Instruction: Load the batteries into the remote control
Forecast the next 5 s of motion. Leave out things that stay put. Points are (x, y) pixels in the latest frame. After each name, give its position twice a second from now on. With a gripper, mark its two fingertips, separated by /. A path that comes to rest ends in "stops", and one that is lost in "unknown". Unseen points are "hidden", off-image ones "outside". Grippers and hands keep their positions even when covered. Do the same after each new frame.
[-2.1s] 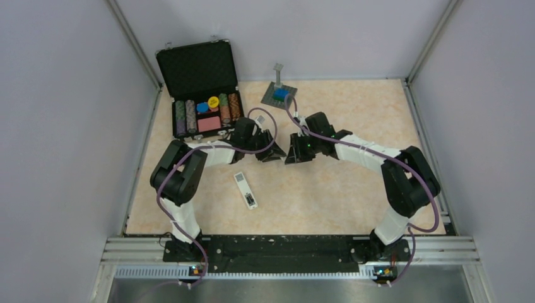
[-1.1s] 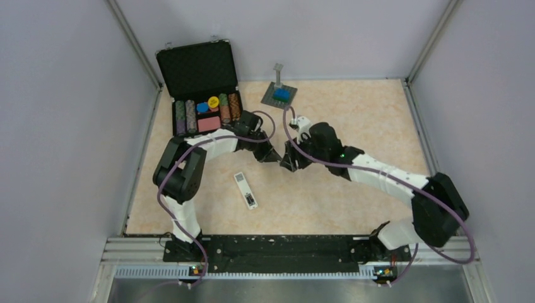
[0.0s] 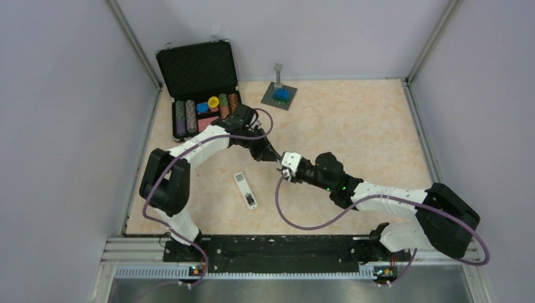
white remote control: (246, 190) (246, 190) (246, 190) (246, 190) (246, 190) (249, 189) (264, 188) (268, 182) stops
small battery: (279, 162) (278, 161) hidden (292, 164) hidden hidden hidden hidden hidden hidden hidden
robot's left gripper: (282, 160)/(282, 160) (281, 161)/(281, 161) (273, 166)/(284, 154) (231, 164)/(247, 156) (230, 185)/(245, 176) (242, 189)/(247, 184) (257, 190)/(260, 182) (256, 182)/(265, 161) (244, 158)/(265, 164) (258, 169)/(261, 189) (261, 169)/(260, 190)
robot's right gripper: (277, 167)/(280, 159) (279, 163)/(279, 162) (282, 160)/(282, 159) (296, 167)/(296, 167) (301, 168)/(302, 168) (305, 168)/(306, 168) (304, 170)/(304, 170) (305, 167)/(305, 167) (313, 167)/(313, 166) stops

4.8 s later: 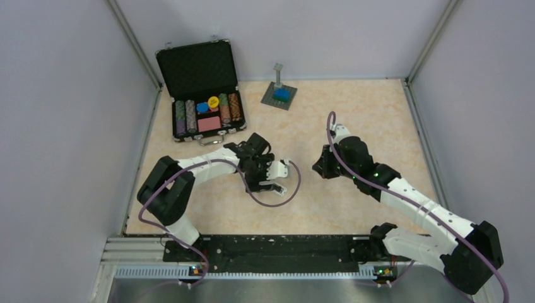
white remote control: (268, 183) (269, 183) (271, 181) (277, 180) (279, 178) (281, 176) stops
small battery: hidden hidden (308, 177) (300, 177) (297, 171) stops
robot's left gripper: (260, 172)/(259, 192) (262, 172)/(261, 184) (259, 180)/(259, 189) (266, 178)/(267, 188) (267, 174)/(269, 184) (269, 171)/(271, 181) stops
robot's right gripper: (314, 166)/(314, 166) (314, 168)/(315, 168) (308, 179)/(308, 179) (299, 178)/(299, 178) (296, 168)/(296, 168) stops

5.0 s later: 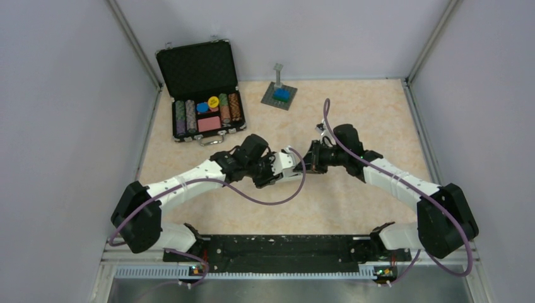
robot's right gripper: (293, 170)/(294, 170) (294, 172)/(295, 173) (292, 173)/(293, 173) (292, 174)/(292, 174) (293, 175)/(293, 175) (292, 175)/(293, 175) (292, 178)/(293, 178) (291, 179)/(292, 180) (290, 179)/(293, 181) (292, 181)/(297, 184) (295, 181)/(301, 184)

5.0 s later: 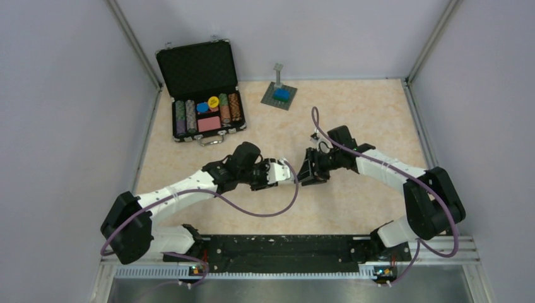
white remote control: (283, 179) (284, 180) (288, 180) (289, 177) (291, 174) (292, 172) stops
robot's left gripper: (271, 174)/(272, 184) (271, 176)/(272, 186) (271, 175)/(272, 185) (274, 171)/(276, 181) (275, 169)/(277, 180) (276, 168)/(278, 178) (276, 166)/(278, 177) (276, 165)/(278, 176) (276, 166)/(278, 177) (279, 165)/(281, 176) (280, 165)/(282, 175)
robot's right gripper: (295, 181)/(301, 184) (296, 180)/(304, 183) (297, 176)/(307, 179) (297, 171)/(306, 175) (296, 166)/(302, 169) (296, 168)/(301, 170) (295, 165)/(297, 167) (294, 165)/(295, 166) (293, 166)/(294, 168) (288, 168)/(290, 169) (287, 169)/(290, 171)

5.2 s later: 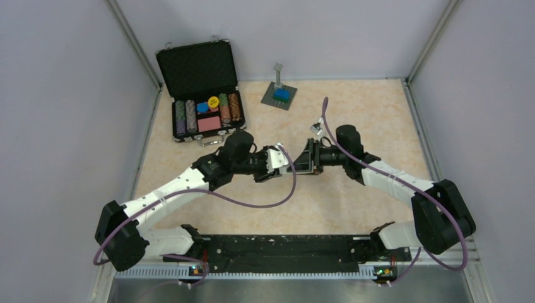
white remote control: (294, 169) (295, 168) (295, 167) (296, 167) (296, 167) (296, 167) (297, 161) (299, 152) (303, 140) (305, 133) (306, 135)
robot's left gripper: (280, 164)/(282, 175) (281, 161)/(283, 172) (281, 161)/(282, 172) (281, 163)/(282, 174) (282, 162)/(284, 173) (282, 163)/(284, 174) (282, 161)/(284, 171) (271, 128)/(287, 151) (258, 122)/(278, 114) (283, 136)/(292, 117) (296, 135)/(299, 125)
robot's right gripper: (287, 170)/(291, 172) (287, 167)/(293, 170) (290, 162)/(295, 166) (292, 164)/(294, 166) (291, 163)/(292, 164) (290, 164)/(291, 165) (290, 161)/(291, 162) (294, 152)/(296, 152) (305, 133)/(308, 132) (307, 128)/(310, 126) (307, 133)/(309, 131)

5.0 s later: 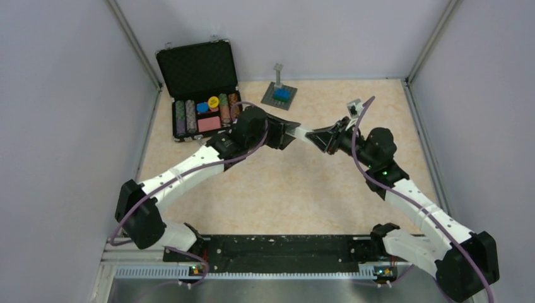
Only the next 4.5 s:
white remote control: (306, 136) (303, 140) (297, 142) (292, 145) (291, 149) (298, 151) (306, 154) (314, 157) (325, 162) (326, 161)
robot's left gripper: (296, 135)/(299, 125) (300, 139)/(302, 129) (293, 139)/(296, 129) (280, 139)/(283, 130) (290, 133)/(295, 130) (300, 125)/(302, 125) (294, 128)/(302, 127) (231, 123)/(250, 113) (214, 141)/(235, 129) (198, 158)/(221, 145)
robot's right gripper: (307, 133)/(309, 131) (302, 137)/(305, 135) (296, 139)/(305, 134) (295, 149)/(305, 144) (290, 155)/(298, 150) (290, 156)/(292, 153) (293, 153)/(294, 152) (311, 170)/(318, 171) (322, 172)/(330, 172) (319, 170)/(343, 170)

